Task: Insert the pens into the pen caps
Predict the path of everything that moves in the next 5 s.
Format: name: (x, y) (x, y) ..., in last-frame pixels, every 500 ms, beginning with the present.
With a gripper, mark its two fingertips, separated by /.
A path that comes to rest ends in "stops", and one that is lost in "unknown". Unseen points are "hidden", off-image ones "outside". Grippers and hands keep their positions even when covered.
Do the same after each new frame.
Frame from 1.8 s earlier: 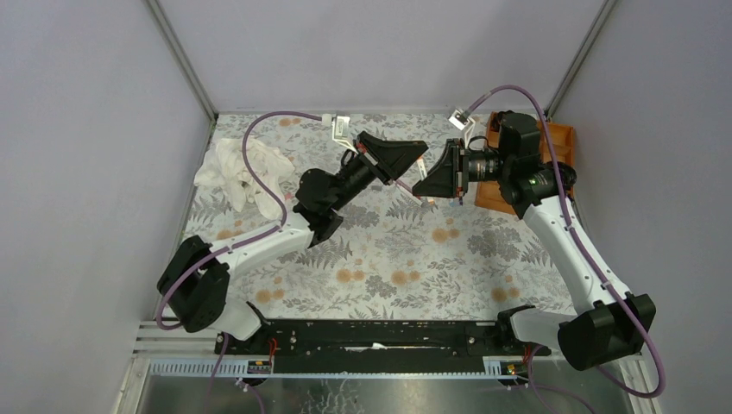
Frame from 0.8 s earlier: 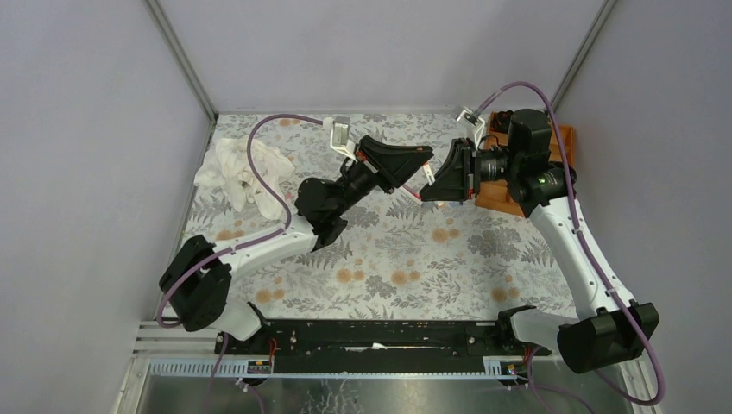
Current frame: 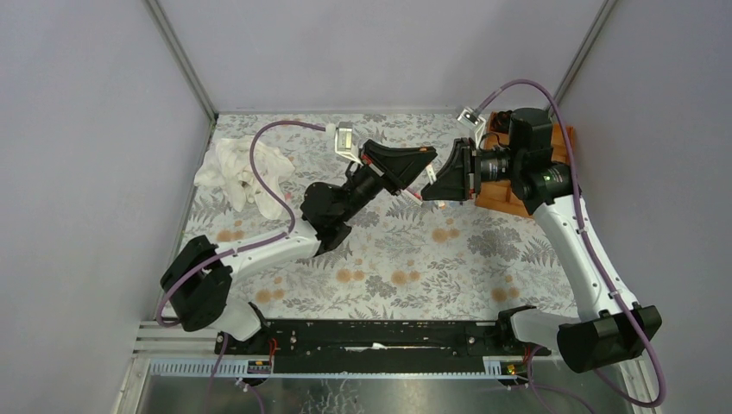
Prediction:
white pen with orange tip: (431, 174) (430, 172) (429, 169) (433, 164) (445, 163) (456, 162) (458, 177) (455, 188) hidden (455, 188) (455, 188)
orange pen cap: (423, 150) (425, 153) (425, 152) (429, 148) (442, 148) (454, 149) (453, 162) (452, 173) hidden (455, 173) hidden
robot's left gripper: (439, 158)/(439, 158) (435, 162)/(435, 162) (436, 167)/(443, 171) (409, 205)/(414, 227) (352, 166)/(373, 181) (321, 179)/(349, 191) (312, 177)/(342, 189) (312, 177)/(341, 189) (310, 177)/(340, 190) (324, 180)/(350, 189) (320, 205)/(342, 205)
robot's right gripper: (420, 191)/(420, 189) (419, 196)/(419, 194) (418, 192)/(418, 190) (416, 183)/(416, 180) (432, 173)/(434, 171) (455, 180)/(458, 179) (456, 183)/(460, 183) (453, 189)/(458, 188) (445, 176)/(452, 172) (412, 193)/(417, 175) (392, 202)/(394, 184)

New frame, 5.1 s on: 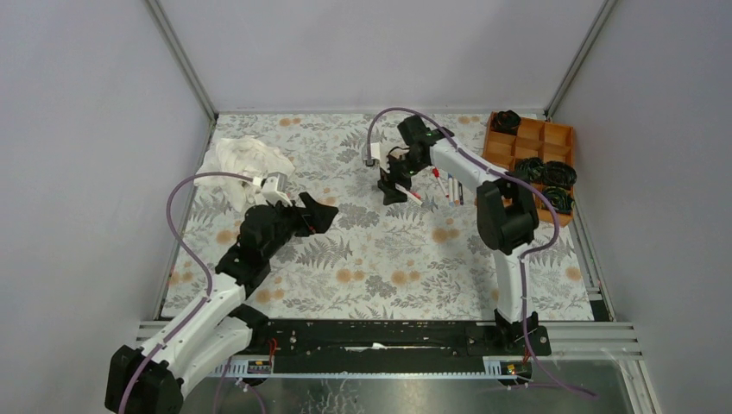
white pen: (408, 193) (408, 193) (408, 193) (408, 193) (408, 193) (409, 194) (409, 194) (408, 206) (407, 218) (401, 221) (397, 222)
robot's left gripper: (315, 209)/(337, 207) (305, 212)/(328, 209) (304, 213)/(327, 210) (304, 213)/(327, 210) (304, 213)/(327, 210) (304, 213)/(327, 211) (309, 213)/(330, 210) (334, 222)/(347, 219) (364, 230)/(375, 221) (383, 214)/(389, 206) (394, 204)/(395, 202)
robot's right gripper: (385, 204)/(384, 185) (378, 196)/(379, 181) (394, 198)/(397, 190) (407, 192)/(410, 188) (407, 197)/(410, 193) (408, 199)/(411, 195) (412, 200)/(413, 199) (416, 223)/(416, 223) (410, 221)/(410, 221) (399, 221)/(399, 221) (396, 221)/(396, 221)

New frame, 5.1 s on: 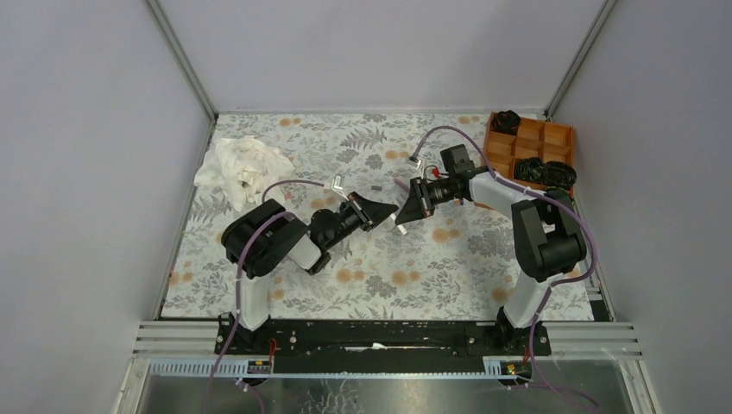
white pen: (397, 222) (401, 221) (404, 220) (404, 218) (405, 214) (413, 205) (422, 196) (433, 188) stops
robot's left gripper: (396, 203)/(396, 203) (396, 199)/(396, 199) (400, 198)/(400, 198) (401, 195)/(401, 195) (398, 196)/(401, 193) (362, 185)/(373, 183) (362, 166)/(381, 171) (365, 171)/(375, 188) (370, 181)/(372, 199) (372, 179)/(374, 195) (375, 182)/(375, 193)
robot's right gripper: (396, 222)/(396, 222) (395, 226)/(397, 224) (392, 220)/(393, 219) (388, 224)/(388, 224) (389, 227)/(389, 226) (401, 221)/(401, 220) (416, 209)/(417, 208) (425, 203)/(426, 202) stops

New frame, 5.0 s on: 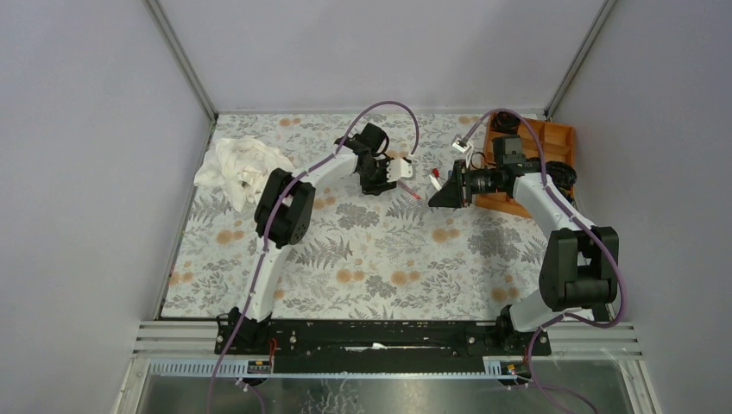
robot's left gripper: (375, 182)/(375, 193) (374, 193)/(374, 194) (367, 237)/(366, 239) (367, 215)/(370, 227) (370, 219)/(372, 220) (364, 246)/(364, 246) (360, 243)/(360, 243) (361, 230)/(361, 230) (349, 225)/(361, 223) (337, 205)/(362, 197) (354, 238)/(370, 233)

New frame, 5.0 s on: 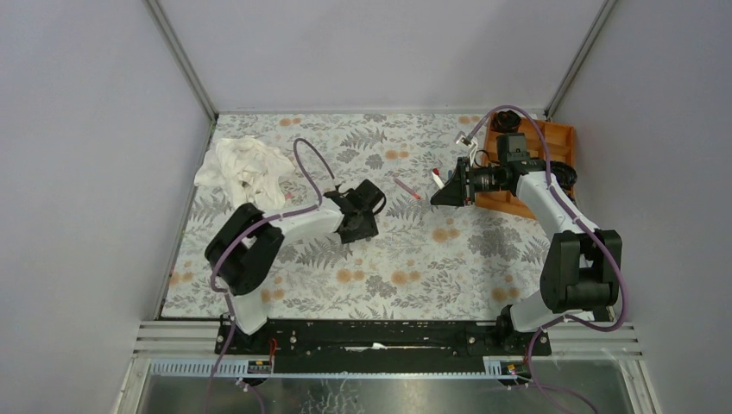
white pen: (439, 186) (439, 186) (439, 186) (439, 186) (436, 192) (421, 222) (405, 247) (393, 250) (382, 253) stops
robot's left gripper: (354, 238)/(370, 233) (355, 236)/(367, 234) (360, 237)/(367, 236) (361, 239)/(367, 238) (365, 238)/(366, 238) (366, 234)/(366, 234) (367, 233)/(367, 233) (370, 232)/(370, 232) stops
robot's right gripper: (431, 201)/(431, 200) (431, 201)/(431, 200) (431, 201)/(431, 200) (431, 201)/(431, 200) (431, 201)/(431, 200) (412, 228)/(412, 227) (393, 263)/(394, 263) (378, 268)/(379, 269) (374, 265)/(375, 266) (374, 262)/(375, 263) (372, 259)/(374, 260)

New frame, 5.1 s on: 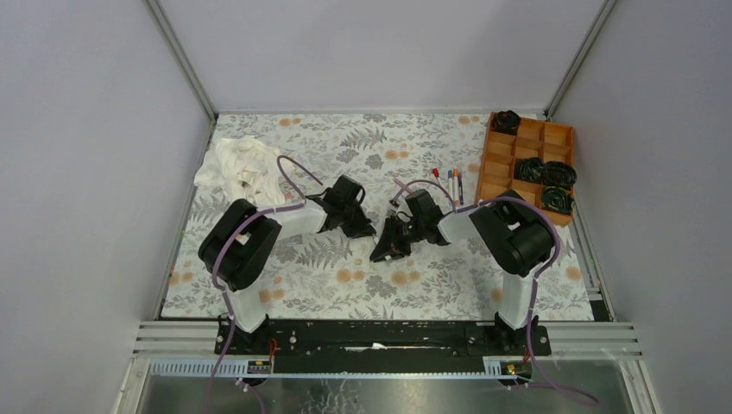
white pen: (380, 247) (378, 248) (380, 242) (385, 232) (387, 227) (395, 218) (412, 208) (431, 203) (435, 204) stops
robot's left gripper: (373, 232)/(373, 232) (370, 235)/(370, 234) (368, 232)/(368, 232) (372, 232)/(372, 232) (349, 224)/(367, 215) (346, 209)/(364, 201) (351, 220)/(372, 217) (383, 221)/(395, 228) (388, 225)/(394, 229) (378, 226)/(379, 227) (352, 203)/(360, 212)
robot's right gripper: (372, 259)/(374, 260) (370, 260)/(372, 261) (371, 257)/(373, 257) (380, 243)/(382, 243) (378, 236)/(380, 234) (376, 230)/(378, 228) (402, 217)/(403, 215) (427, 214)/(428, 212) (431, 216)/(431, 214) stops

